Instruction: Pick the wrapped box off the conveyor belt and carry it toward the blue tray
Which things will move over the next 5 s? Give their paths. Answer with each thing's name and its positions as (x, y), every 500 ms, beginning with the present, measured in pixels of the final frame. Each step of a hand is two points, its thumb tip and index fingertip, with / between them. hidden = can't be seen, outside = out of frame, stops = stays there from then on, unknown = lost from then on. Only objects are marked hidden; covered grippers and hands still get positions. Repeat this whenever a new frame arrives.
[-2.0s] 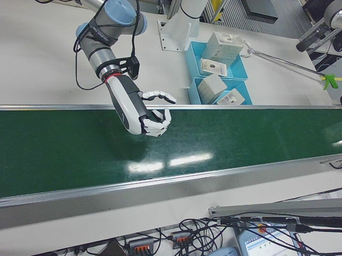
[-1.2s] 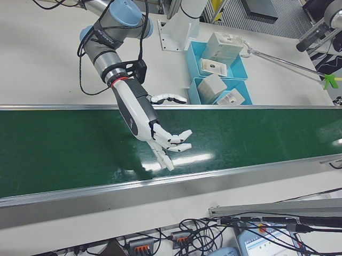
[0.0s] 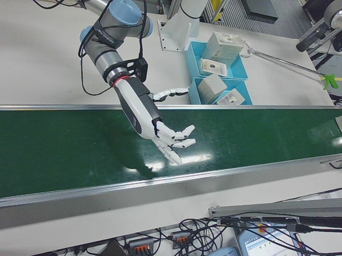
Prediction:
wrapped white box: (340, 123) (338, 123) (337, 123) (335, 123) (333, 122) (331, 122) (329, 121) (327, 120) (325, 120) (322, 119) (319, 119)
five-fingered robot hand: (189, 91)/(194, 126) (190, 91)/(196, 126) (189, 92)/(197, 125) (186, 101)/(196, 123) (182, 109)/(195, 120) (182, 108)/(195, 119) (185, 104)/(195, 119) (184, 105)/(195, 118) (185, 85)/(197, 121) (187, 74)/(198, 122) (189, 76)/(198, 121)

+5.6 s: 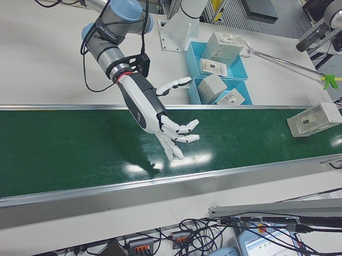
wrapped white box: (315, 119) (310, 120) (305, 120) (299, 120) (294, 120) (288, 121) (283, 121) (277, 121) (271, 121) (264, 121) (257, 121)
five-fingered robot hand: (191, 79)/(198, 121) (193, 85)/(199, 121) (194, 89)/(200, 123) (196, 90)/(202, 126) (198, 92)/(203, 130) (199, 93)/(204, 131) (199, 94)/(204, 130) (199, 95)/(204, 129) stops

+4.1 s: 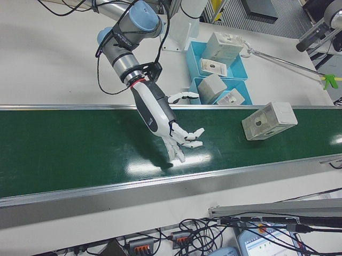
wrapped white box: (269, 121) (263, 121) (256, 121) (250, 122) (243, 122) (235, 122) (228, 122) (221, 121) (214, 121) (207, 120) (211, 112)
five-fingered robot hand: (199, 96)/(204, 129) (200, 96)/(205, 128) (200, 97)/(206, 127) (201, 95)/(207, 127) (202, 92)/(209, 128) (204, 96)/(211, 128) (206, 99)/(212, 129) (206, 101)/(213, 129) (206, 101)/(214, 129) (205, 101)/(215, 130) (212, 92)/(225, 119)

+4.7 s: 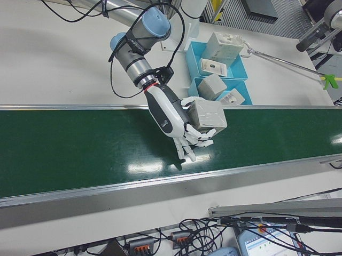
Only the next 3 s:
wrapped white box: (205, 120) (215, 106) (225, 93) (233, 82) (234, 84) (237, 86) (245, 94)
five-fingered robot hand: (205, 101)/(215, 130) (217, 86)/(231, 112) (229, 71)/(247, 95) (240, 60)/(261, 80) (245, 62)/(266, 80) (249, 61)/(270, 78) (250, 47)/(271, 67)

